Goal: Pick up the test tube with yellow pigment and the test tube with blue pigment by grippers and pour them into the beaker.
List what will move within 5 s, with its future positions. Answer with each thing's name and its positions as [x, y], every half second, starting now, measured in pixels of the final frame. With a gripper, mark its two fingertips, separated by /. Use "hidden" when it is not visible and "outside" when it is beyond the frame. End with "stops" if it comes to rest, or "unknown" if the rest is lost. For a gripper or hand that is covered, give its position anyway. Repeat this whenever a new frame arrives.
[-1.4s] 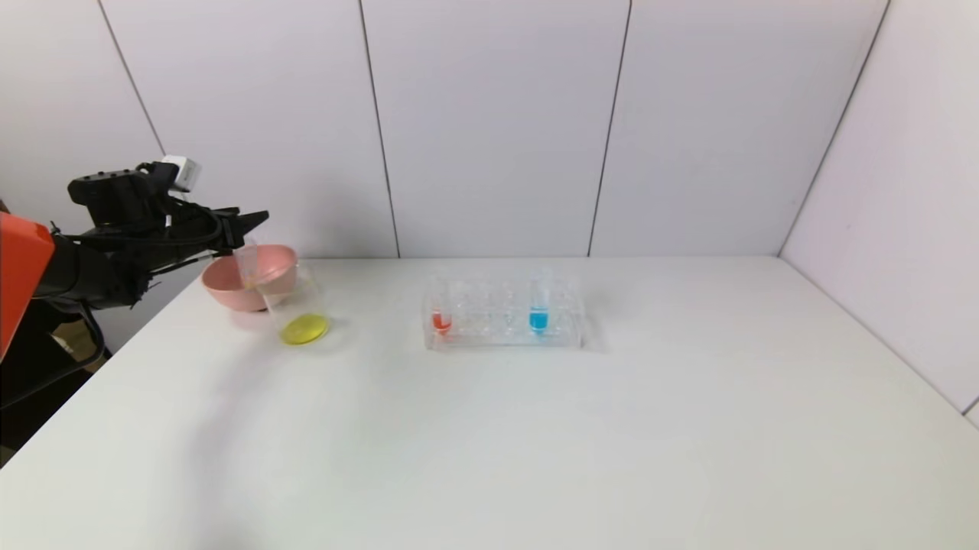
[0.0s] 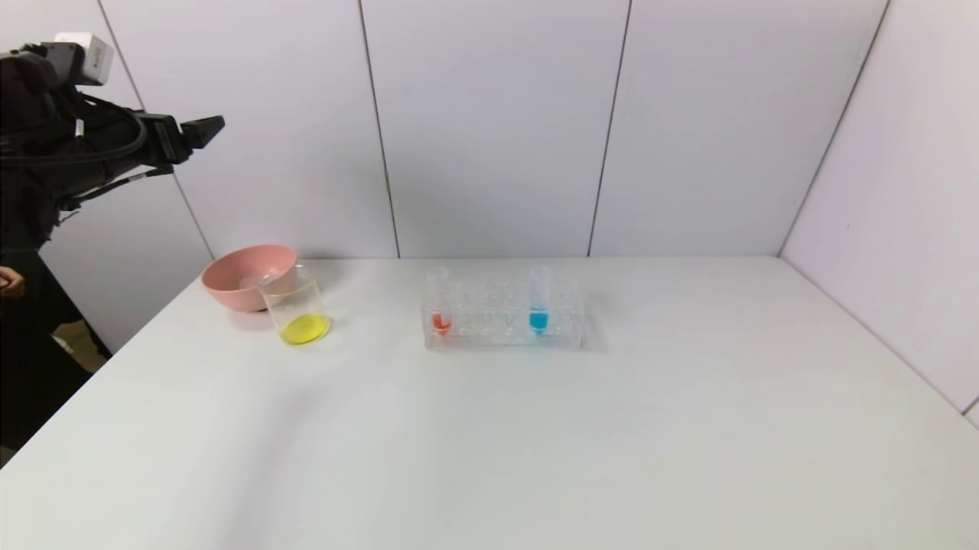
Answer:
robot's left gripper: [143, 110]/[213, 113] [75, 136]/[169, 131] [70, 190]/[169, 176] [158, 244]/[248, 242] [272, 289]/[353, 302] [385, 291]/[462, 304] [451, 292]/[523, 305] [492, 290]/[559, 302] [508, 283]/[572, 291] [507, 281]/[569, 288] [517, 281]/[557, 285]

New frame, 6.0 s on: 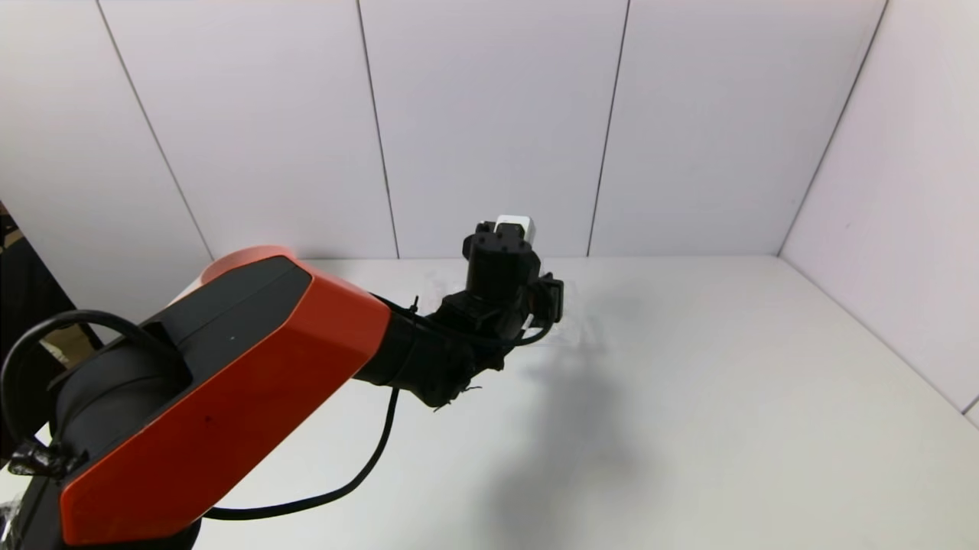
test tube with blue pigment: [537, 286] hidden hidden [408, 203] [270, 182] [156, 178] [125, 189] [127, 195] [132, 204] [149, 211] [176, 212]
robot's left gripper: [527, 267]/[542, 268] [531, 244]/[547, 246] [524, 226]/[542, 228] [417, 180]/[435, 182] [282, 155]/[300, 155] [139, 161]/[159, 159] [112, 174]/[132, 171] [119, 179]/[138, 177] [118, 190]/[137, 188] [136, 192]/[153, 191] [175, 188]/[191, 189]

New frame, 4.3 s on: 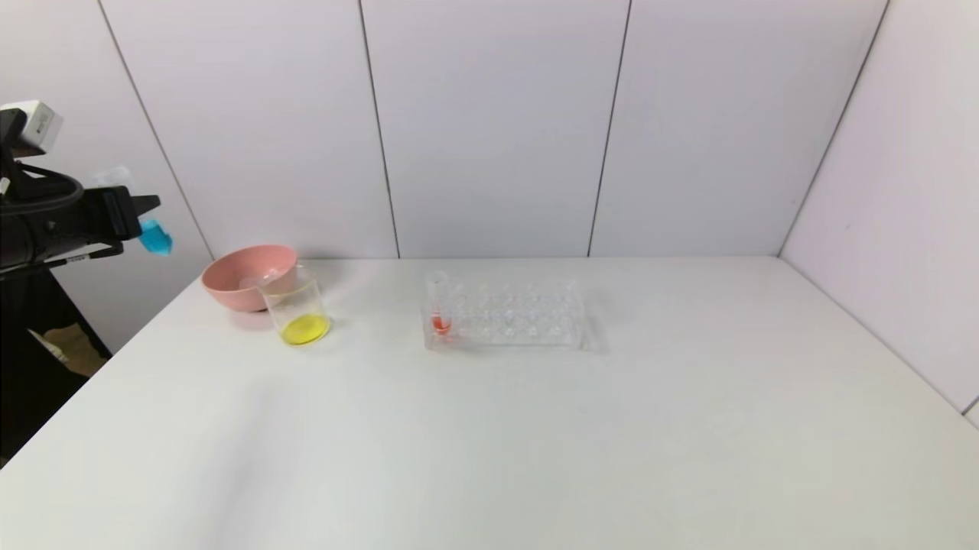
test tube with blue pigment: [136, 211] [163, 212] [190, 213] [216, 215] [209, 225] [199, 246] [196, 257] [199, 260] [203, 261] stops
robot's left gripper: [126, 197]/[145, 195] [155, 196]/[171, 195] [193, 190]/[207, 194] [218, 194]/[228, 203] [217, 211]/[223, 223] [210, 233]/[212, 247] [204, 241]/[207, 255] [208, 244]/[211, 258] [206, 245]/[209, 258] [211, 244]/[214, 258] [214, 244]/[217, 258]

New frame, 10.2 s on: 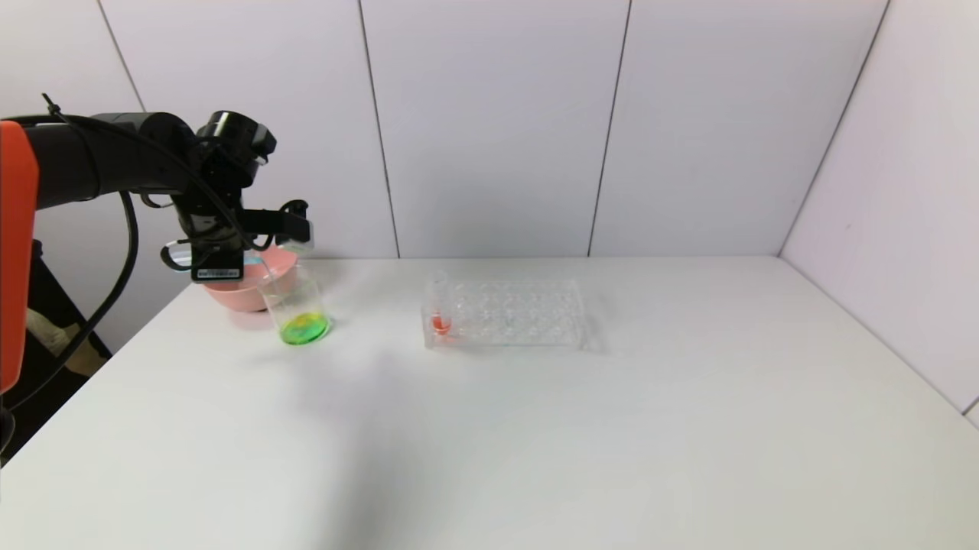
test tube with blue pigment: [216, 258] [214, 257] [213, 255] [212, 254] [211, 252] [233, 253] [243, 237] [239, 213] [234, 189] [252, 229] [259, 261]
robot's left gripper: [223, 243]/[223, 258] [221, 242]/[222, 257] [221, 240]/[221, 256] [219, 239]/[219, 255] [218, 239]/[218, 255] [230, 240]/[231, 256] [265, 238]/[275, 247] [224, 184]/[237, 189] [225, 168]/[238, 169] [241, 204]/[254, 205] [233, 207]/[264, 210]

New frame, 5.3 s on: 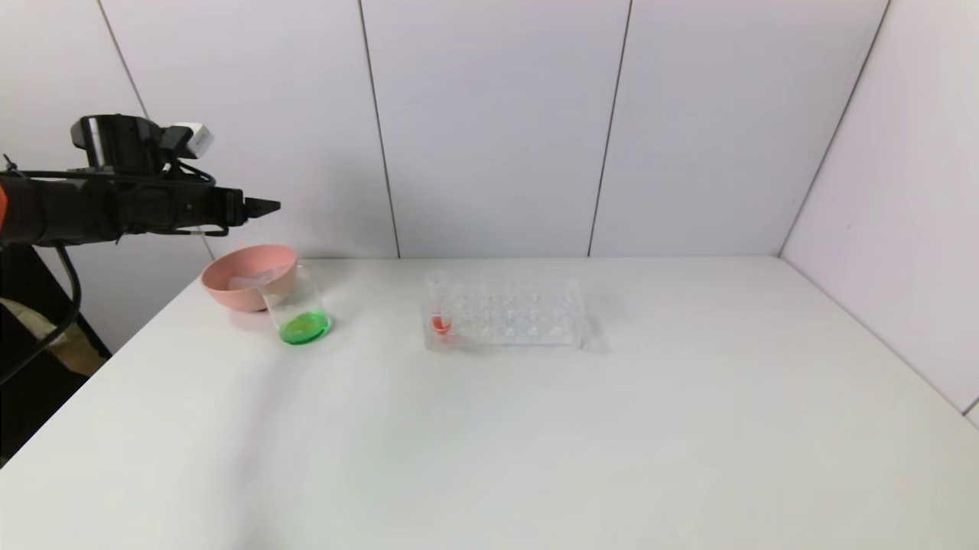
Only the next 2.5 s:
robot's left gripper: [219, 197]/[271, 201] [207, 136]/[262, 145] [52, 66]/[123, 70] outside outside outside

